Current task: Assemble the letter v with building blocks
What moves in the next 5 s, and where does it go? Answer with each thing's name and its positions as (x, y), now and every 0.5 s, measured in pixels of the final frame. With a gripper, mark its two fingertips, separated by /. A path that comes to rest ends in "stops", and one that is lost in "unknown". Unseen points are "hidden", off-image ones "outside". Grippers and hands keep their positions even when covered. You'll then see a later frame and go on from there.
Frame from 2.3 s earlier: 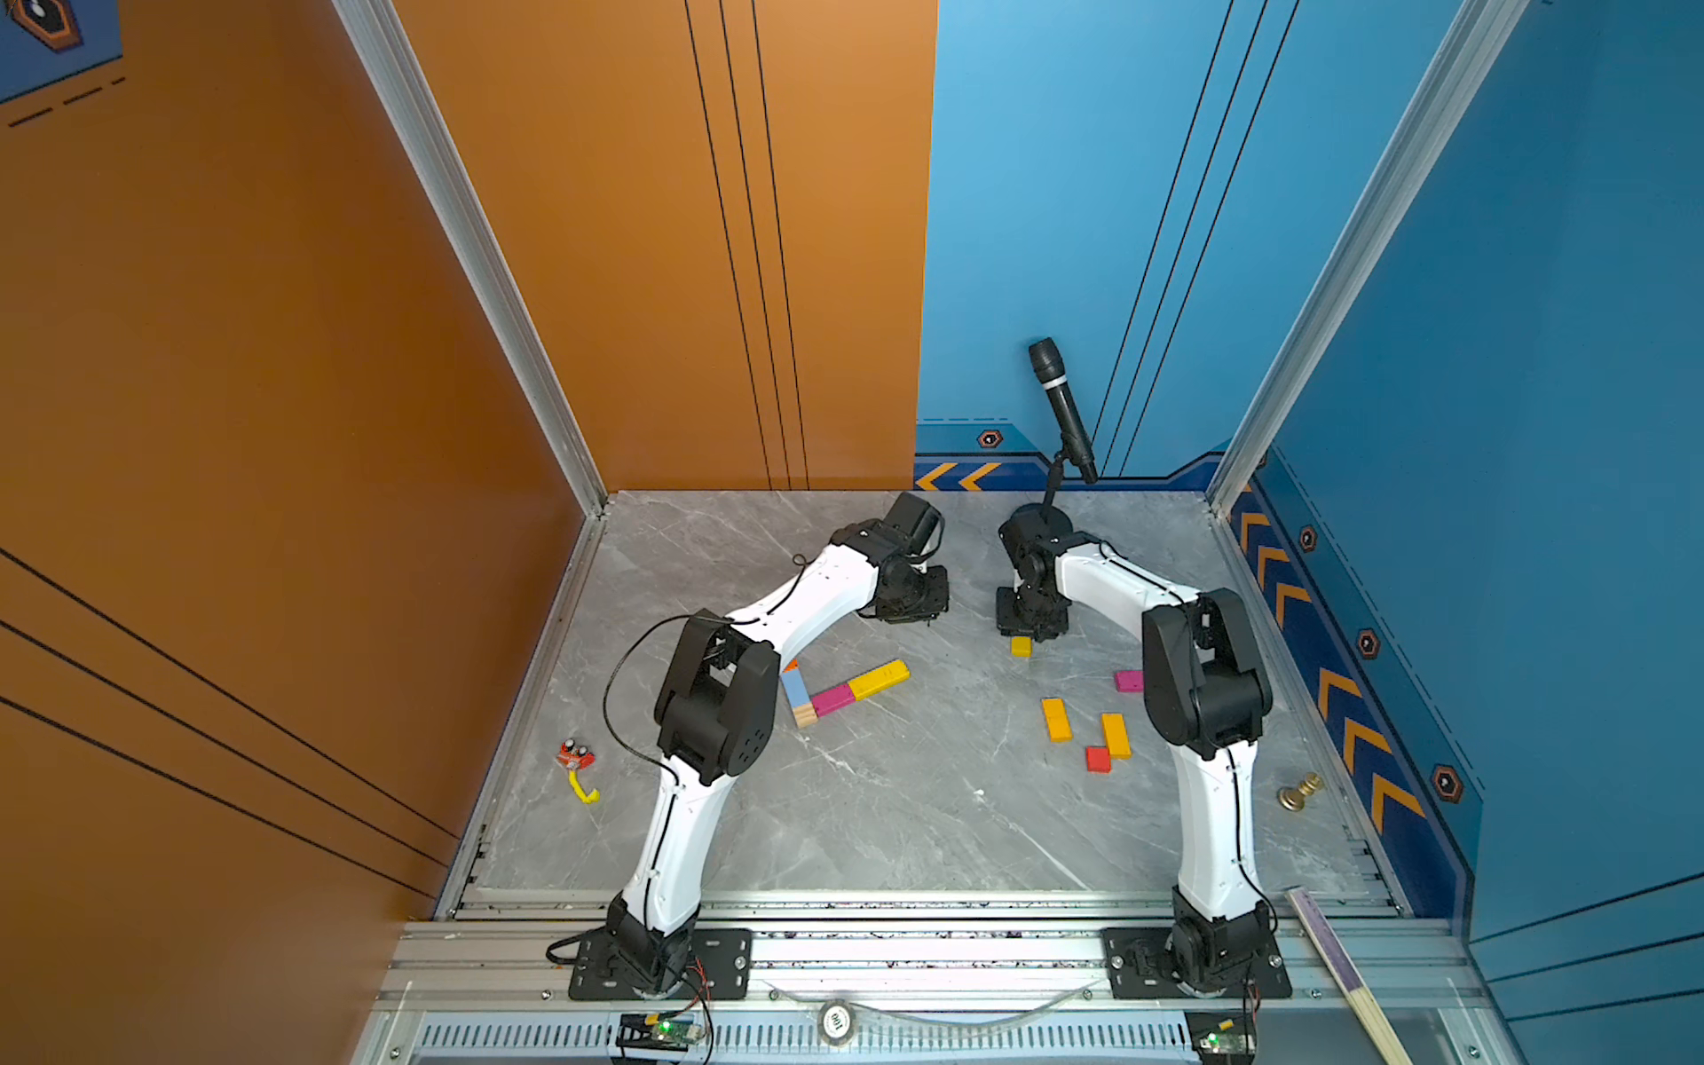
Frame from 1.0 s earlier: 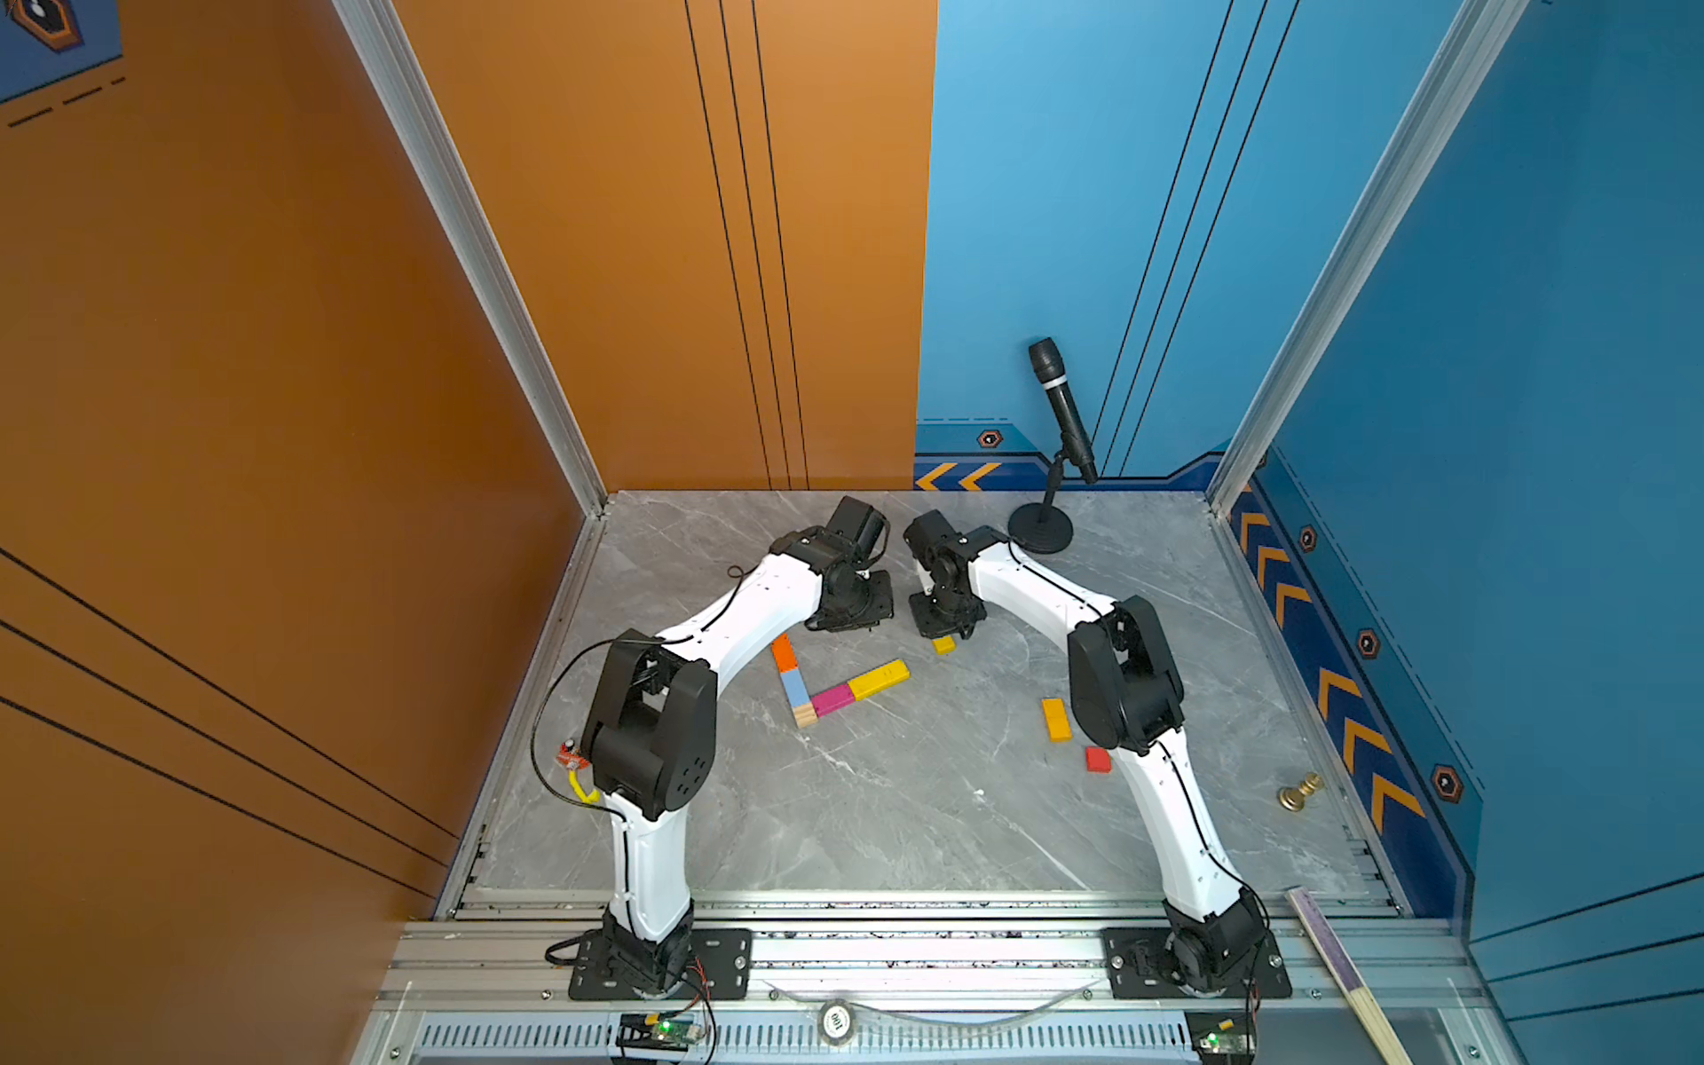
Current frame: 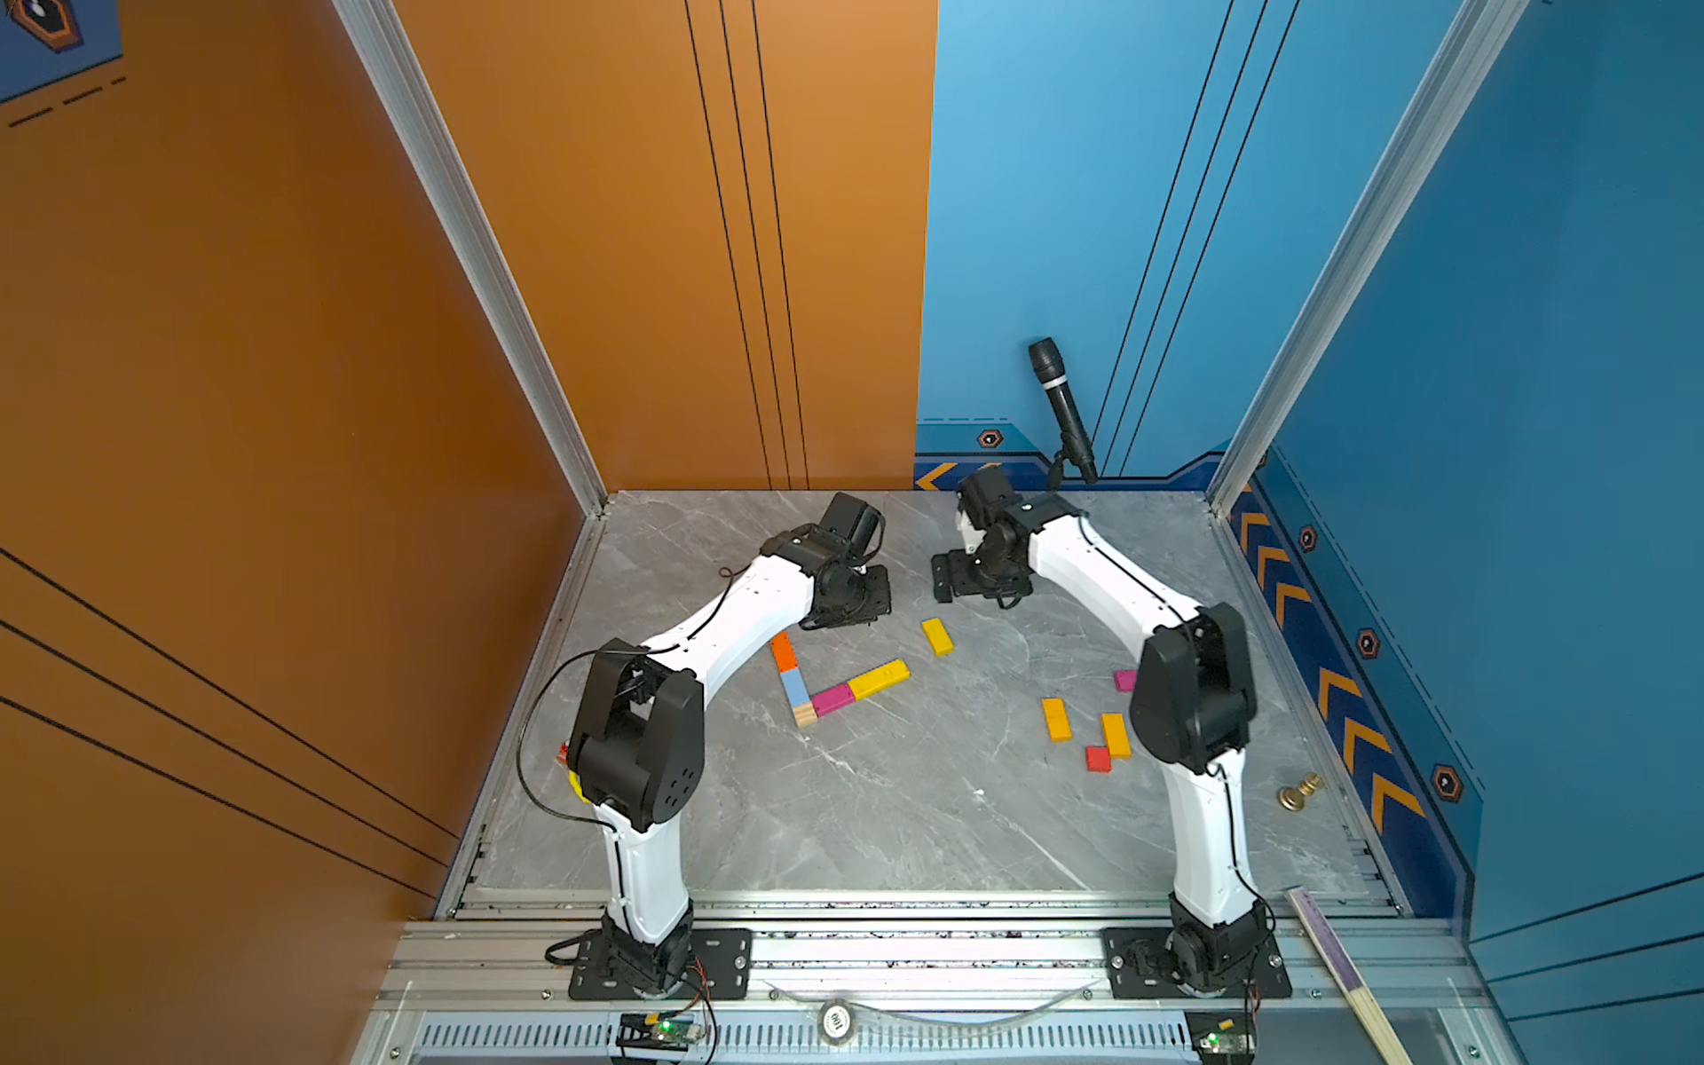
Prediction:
orange rectangular block: (1057, 719) (1057, 719) (1057, 719) (1051, 719) (1024, 711) (983, 682) (963, 671) stops
robot's right gripper: (937, 595)/(991, 590) (1005, 682)/(1063, 677) (1022, 715)/(1076, 714) (1030, 716)/(1071, 719) (1024, 716)/(1039, 717) (970, 671)/(983, 667) (953, 672)/(966, 666) (947, 667)/(960, 662) (947, 669)/(960, 665) (942, 672)/(965, 664) (930, 675)/(976, 660)

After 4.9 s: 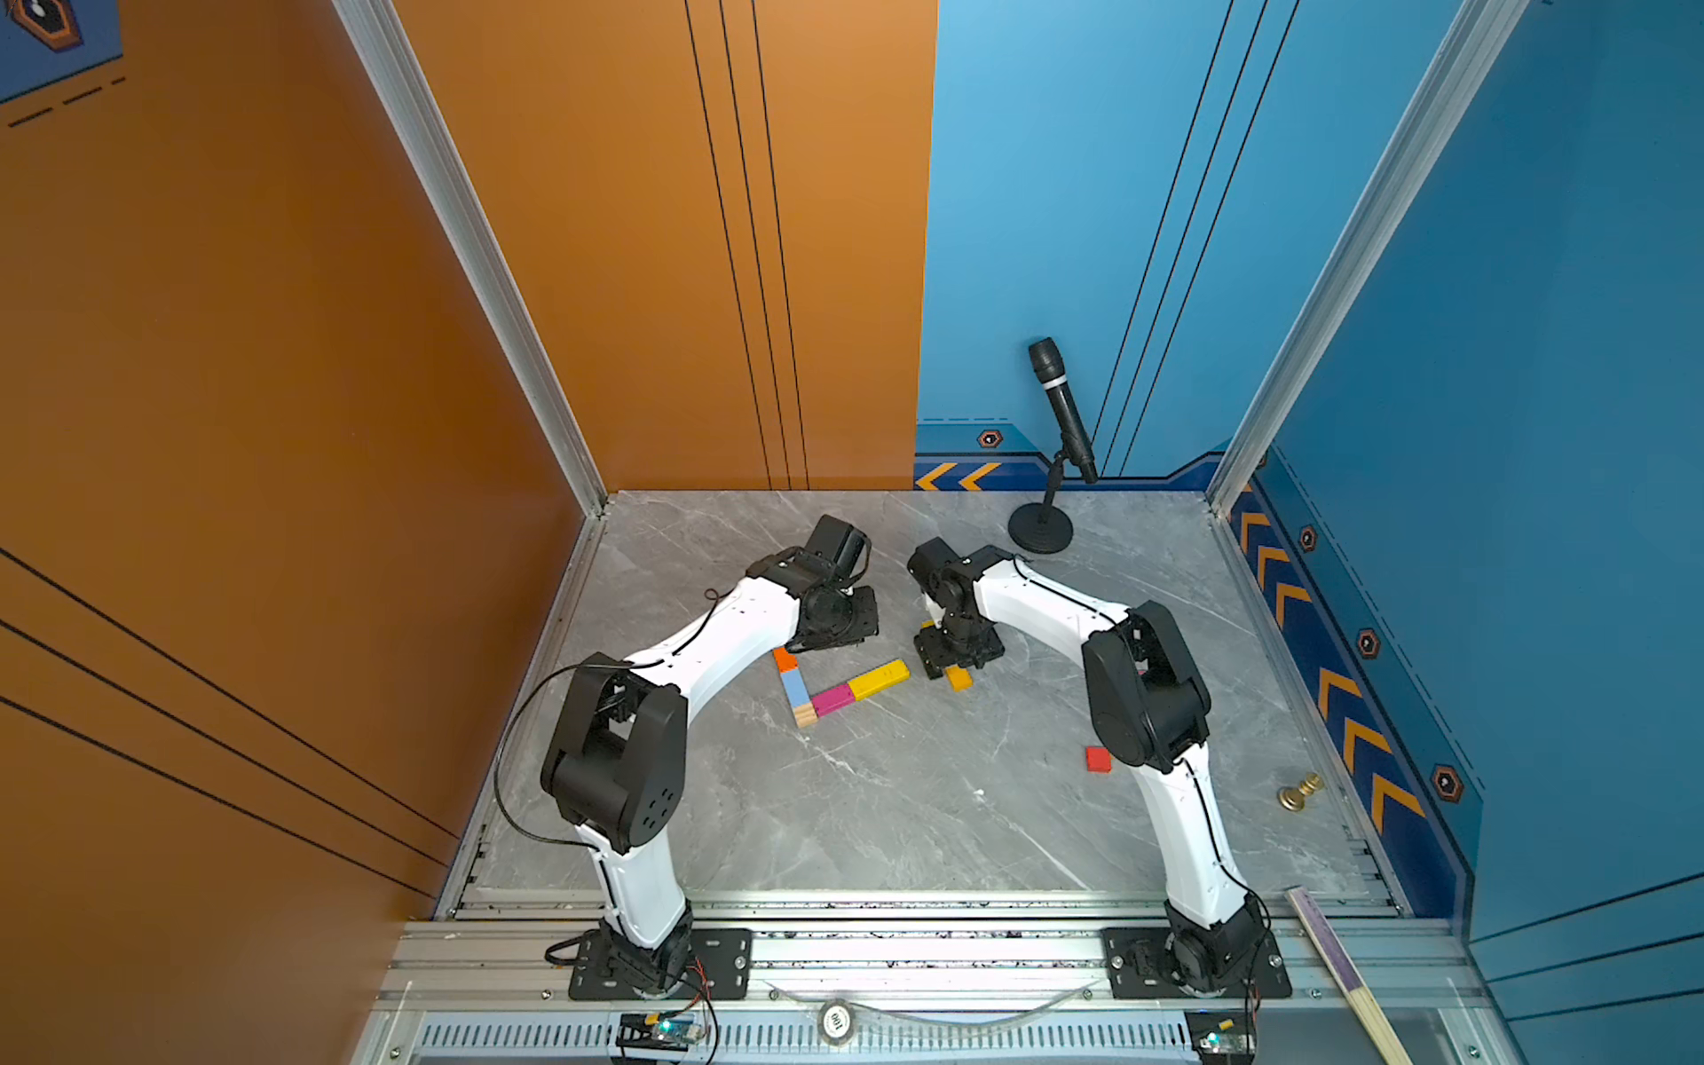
robot's left gripper: (860, 630)/(863, 630) (860, 630)/(863, 629) (862, 629)/(865, 629) (864, 630)/(866, 629) (864, 629)/(866, 629) (863, 630)/(866, 630) (861, 630)/(864, 629) (865, 628)/(866, 628) (893, 623)/(894, 623) stops
robot's right gripper: (933, 675)/(973, 661) (925, 648)/(982, 630) (993, 687)/(994, 687) (971, 705)/(972, 705) (968, 702)/(968, 702) (963, 695)/(963, 695) (960, 691)/(961, 692) (979, 687)/(980, 687) (1070, 728)/(1109, 737) (1077, 750)/(1144, 765) (1064, 749)/(1114, 760)

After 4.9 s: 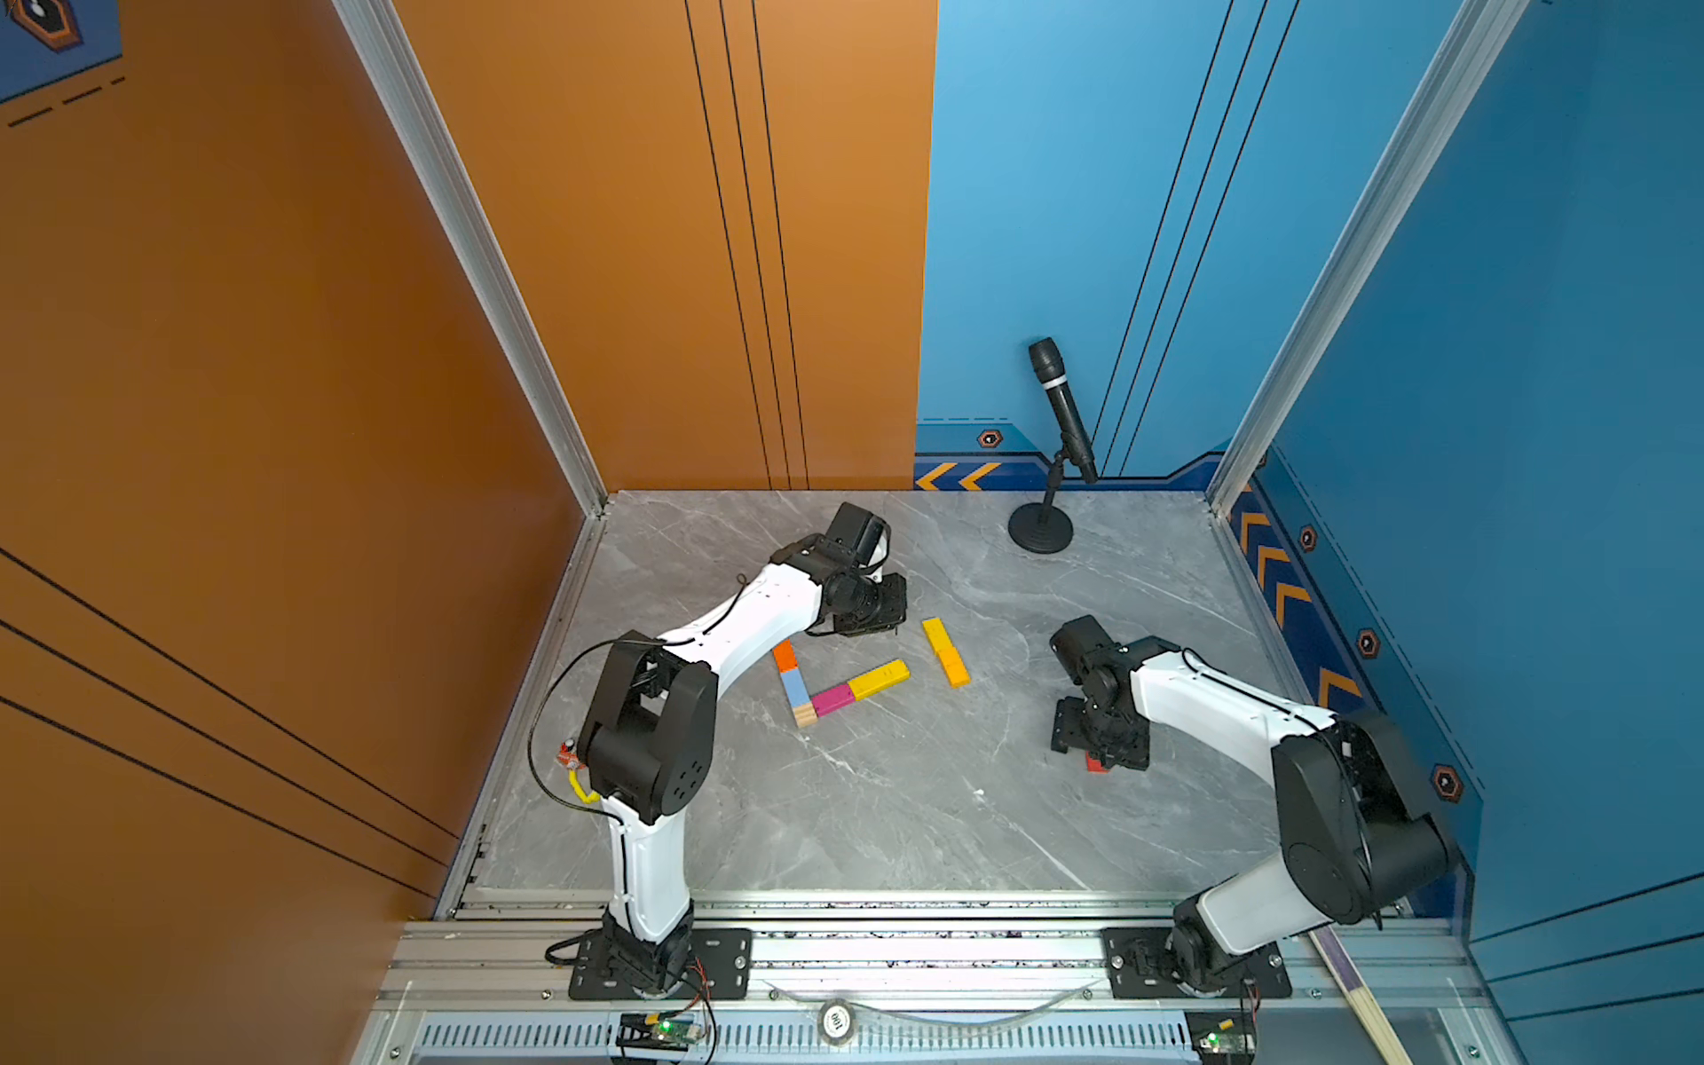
small red cube: (1097, 759) (1086, 756) (1073, 751) (1024, 715) (980, 695) (969, 694) stops
robot's right gripper: (1066, 749)/(1118, 760) (1062, 753)/(1098, 762) (1062, 749)/(1083, 753) (1023, 718)/(1040, 719) (967, 698)/(984, 695) (959, 705)/(975, 700) (955, 702)/(971, 698) (956, 698)/(972, 694) (950, 698)/(978, 691) (941, 708)/(999, 692) (974, 700)/(1000, 697)

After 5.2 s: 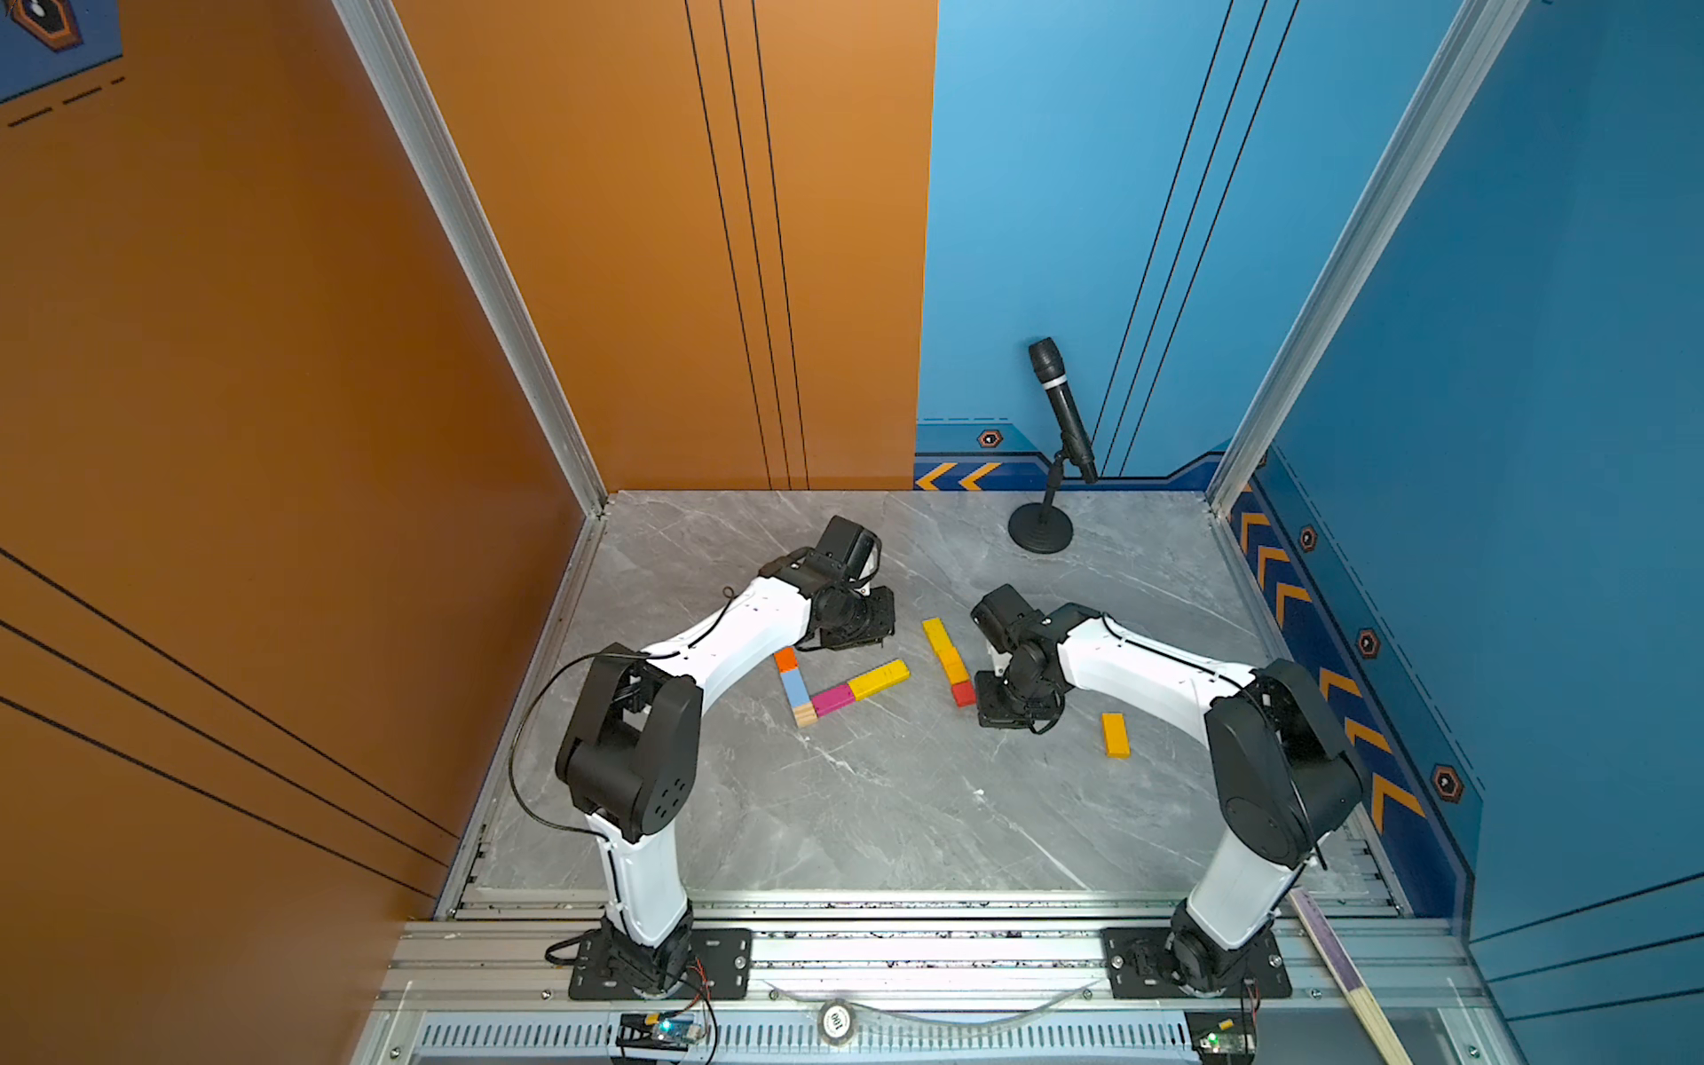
orange rectangular block: (1116, 735) (1116, 735) (1116, 735) (1116, 735) (1116, 735) (1116, 735) (1116, 735) (1116, 735) (1114, 734) (1097, 729) (1046, 700)
robot's right gripper: (994, 723)/(995, 723) (975, 729)/(976, 729) (970, 720)/(971, 720) (969, 711)/(970, 711) (969, 708)/(969, 709) (991, 703)/(991, 703) (1095, 694)/(1134, 706) (1104, 730)/(1160, 745) (1100, 737)/(1136, 746) (1094, 736)/(1112, 742) (1033, 699)/(1049, 705)

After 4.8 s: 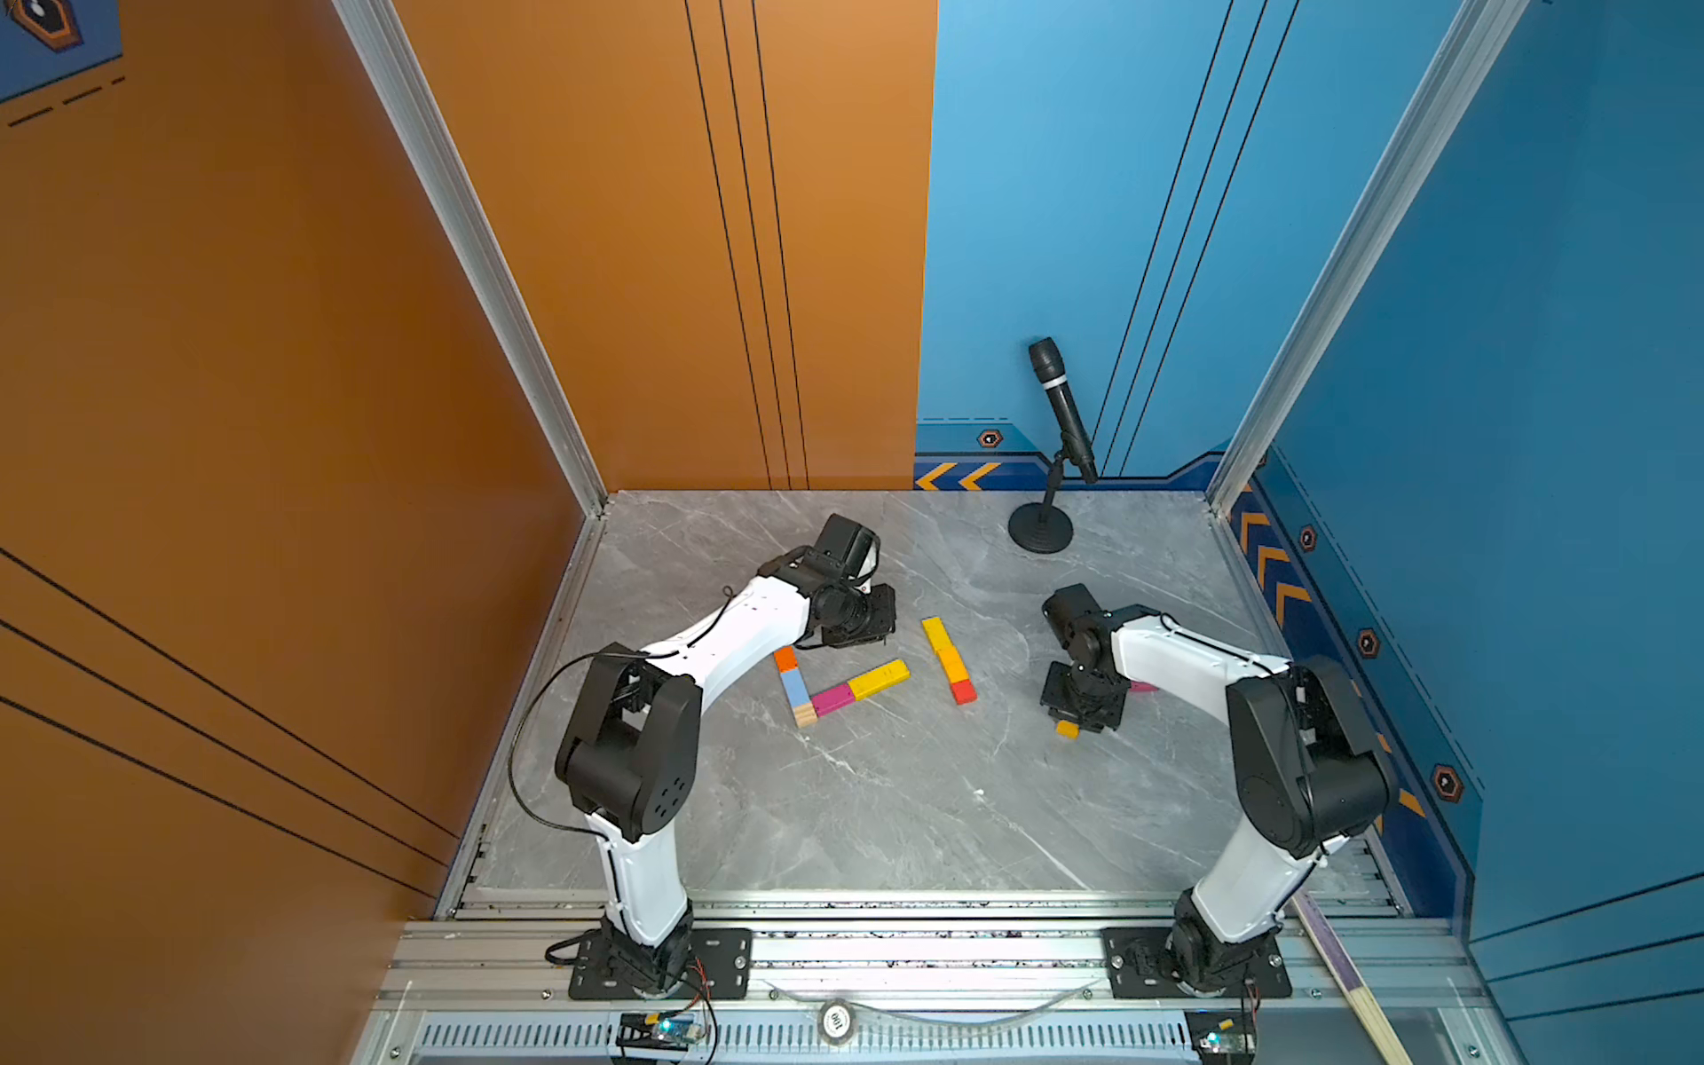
orange rectangular block: (1070, 719) (1018, 679) (1002, 666) (999, 666) (998, 666) (998, 666) (998, 670) (996, 679) stops
robot's right gripper: (1060, 719)/(1077, 726) (1004, 676)/(1019, 684) (988, 666)/(1004, 676) (973, 650)/(1014, 679) (1027, 621)/(1040, 631) (1007, 633)/(1015, 638) (1007, 647)/(1012, 650) (1003, 657)/(1008, 660) (1022, 667)/(1033, 674) (1014, 714)/(1015, 714) (1001, 701)/(1002, 702)

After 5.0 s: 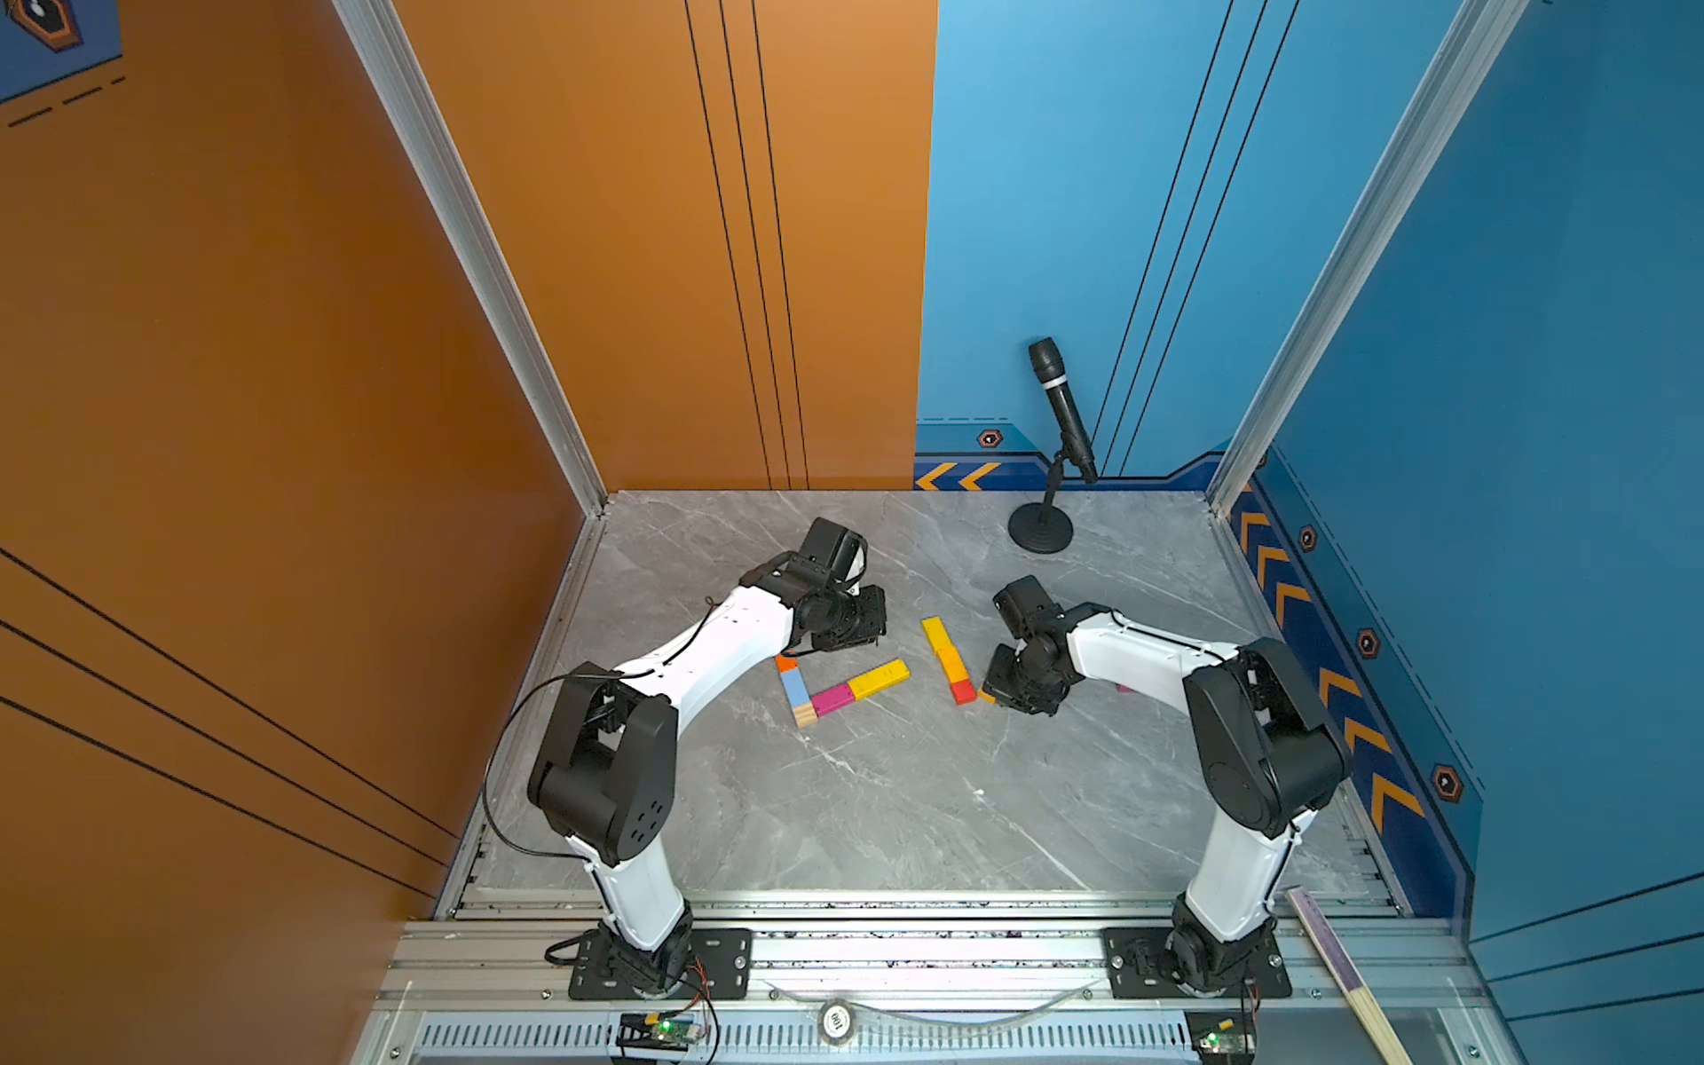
robot's left gripper: (882, 630)/(883, 630) (882, 630)/(883, 630) (883, 630)/(883, 630) (918, 668)/(919, 668) (929, 684)/(930, 684) (930, 684)/(930, 684) (930, 684)/(930, 684) (935, 700)/(936, 700) (943, 712)/(944, 712) stops
robot's right gripper: (1001, 701)/(1002, 701) (994, 697)/(994, 697) (1018, 670)/(1019, 671) (1013, 651)/(1045, 668) (989, 649)/(1020, 666) (982, 650)/(1010, 664) (980, 655)/(1006, 668) (986, 655)/(1016, 670) (996, 642)/(1023, 656) (1013, 637)/(1040, 652) (1017, 644)/(1044, 660)

